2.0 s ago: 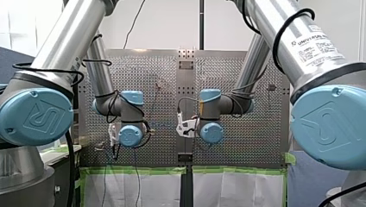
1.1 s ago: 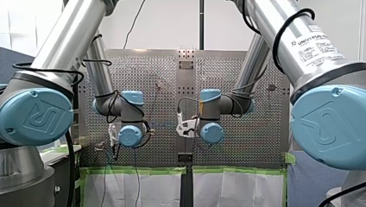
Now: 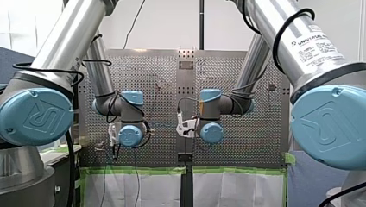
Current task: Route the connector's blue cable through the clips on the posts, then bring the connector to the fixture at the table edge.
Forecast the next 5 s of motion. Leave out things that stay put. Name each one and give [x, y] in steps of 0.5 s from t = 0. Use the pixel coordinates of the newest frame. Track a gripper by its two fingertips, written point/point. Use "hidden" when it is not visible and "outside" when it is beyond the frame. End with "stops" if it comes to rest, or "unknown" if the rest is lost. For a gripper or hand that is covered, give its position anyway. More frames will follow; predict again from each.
blue cable with connector: [136, 150] [136, 150] [136, 150] [136, 150] [136, 150] [136, 150] [136, 150] [136, 150] [135, 151] [135, 152] [132, 158]
left gripper: [142, 125]/[142, 128] [142, 125]/[142, 128] [142, 125]/[142, 128] [142, 125]/[142, 128] [142, 125]/[142, 128] [142, 125]/[142, 128] [142, 125]/[142, 128] [142, 125]/[142, 128] [141, 126]/[141, 130] [140, 128]/[140, 132] [137, 134]/[137, 138]
right gripper: [204, 124]/[204, 128] [204, 124]/[204, 128] [204, 124]/[204, 128] [204, 124]/[204, 128] [204, 124]/[204, 128] [204, 124]/[204, 128] [204, 124]/[204, 128] [204, 124]/[204, 128] [204, 125]/[204, 128] [204, 126]/[204, 129] [204, 133]/[204, 136]

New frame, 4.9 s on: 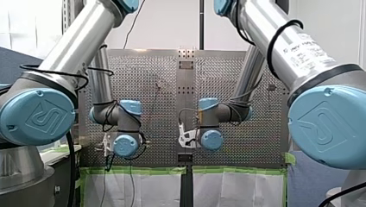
blue cable with connector: [132, 158] [132, 158] [135, 148] [133, 142] [132, 137] [132, 133] [134, 132] stops
left gripper: [137, 134]/[137, 138] [138, 133]/[138, 137] [138, 122]/[138, 126] [137, 109]/[137, 112] [136, 95]/[136, 99] [136, 87]/[136, 90] [138, 87]/[138, 90] [140, 88]/[140, 92] [141, 88]/[141, 91] stops
right gripper: [204, 133]/[204, 136] [204, 134]/[204, 137] [200, 116]/[200, 119] [200, 106]/[200, 109] [201, 96]/[201, 99] [200, 89]/[200, 93] [201, 87]/[201, 90] [203, 86]/[203, 90] [206, 87]/[206, 90] [208, 87]/[208, 90] [210, 87]/[210, 90]

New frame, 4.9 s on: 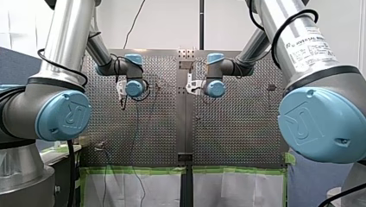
blue cable with connector: [136, 133] [136, 132] [136, 130] [136, 130] [137, 129] [146, 128] [148, 127] [150, 127] [152, 126] stops
left gripper: [142, 86]/[142, 90] [143, 87]/[143, 90] [144, 87]/[144, 91] [144, 87]/[144, 91] [147, 86]/[147, 90] [153, 88]/[153, 92] [154, 87]/[154, 91] [154, 88]/[154, 91] [155, 87]/[155, 90] stops

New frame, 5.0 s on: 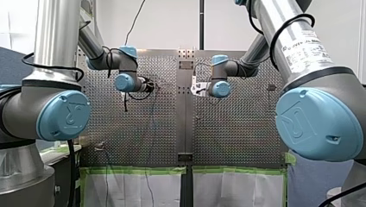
left gripper: [157, 86]/[157, 89] [157, 86]/[157, 89] [159, 85]/[159, 90] [164, 85]/[164, 90] [169, 85]/[169, 91] stops

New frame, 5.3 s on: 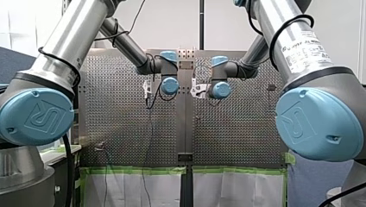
blue cable with connector: [152, 126] [152, 126] [150, 128] [149, 129] [147, 127] stops
left gripper: [169, 87]/[169, 91] [170, 89]/[170, 93] [170, 93]/[170, 97] [172, 99]/[172, 102] [174, 104]/[174, 107] [177, 109]/[177, 112] [178, 112]/[178, 115] [179, 115]/[179, 118] [180, 117]/[180, 121] stops
right gripper: [214, 90]/[214, 93] [214, 91]/[214, 94] [214, 91]/[214, 95] [216, 97]/[216, 100] [219, 101]/[219, 104] [223, 104]/[223, 108] [225, 108]/[225, 112] [227, 113]/[227, 116] [229, 117]/[229, 120] [232, 116]/[232, 120] [236, 116]/[236, 120]

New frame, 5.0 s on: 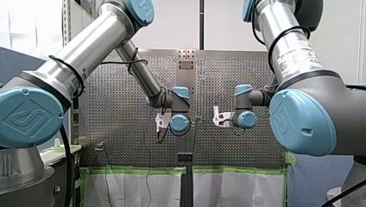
left gripper: [182, 117]/[182, 121] [183, 118]/[183, 121] [184, 118]/[184, 121] [185, 118]/[185, 122] [185, 117]/[185, 120] [186, 117]/[186, 120] [186, 118]/[186, 121] [187, 117]/[187, 121] stops
right gripper: [236, 116]/[236, 120] [239, 116]/[239, 120] [241, 116]/[241, 120] [244, 116]/[244, 120] [244, 117]/[244, 121] [243, 118]/[243, 121] [243, 118]/[243, 121] [244, 117]/[244, 120] [245, 116]/[245, 119] stops

